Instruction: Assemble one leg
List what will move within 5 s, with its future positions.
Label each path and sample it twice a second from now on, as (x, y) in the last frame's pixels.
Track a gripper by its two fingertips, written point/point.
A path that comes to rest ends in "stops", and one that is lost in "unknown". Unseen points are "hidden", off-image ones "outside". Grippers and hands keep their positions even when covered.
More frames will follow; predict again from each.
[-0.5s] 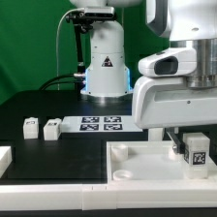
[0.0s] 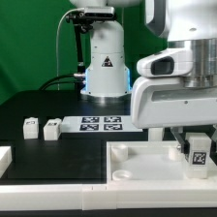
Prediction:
white table leg with tags: (198, 156) (197, 156) (196, 156) (196, 156) (196, 156) (196, 156) (194, 155) (193, 156) (172, 154) (166, 153) (166, 153)
white square tabletop: (160, 165) (160, 165) (160, 165) (160, 165) (160, 165) (160, 165) (159, 165) (158, 164) (139, 159) (137, 159) (137, 159)
gripper: (190, 152)/(209, 151) (186, 151)/(204, 154) (190, 149)/(200, 155) (186, 147)/(206, 157) (177, 149)/outside (173, 152)/(215, 152) (180, 153)/(206, 152) (184, 152)/(203, 153) (165, 149)/(182, 154) (152, 144)/(174, 155) (150, 142)/(177, 157)

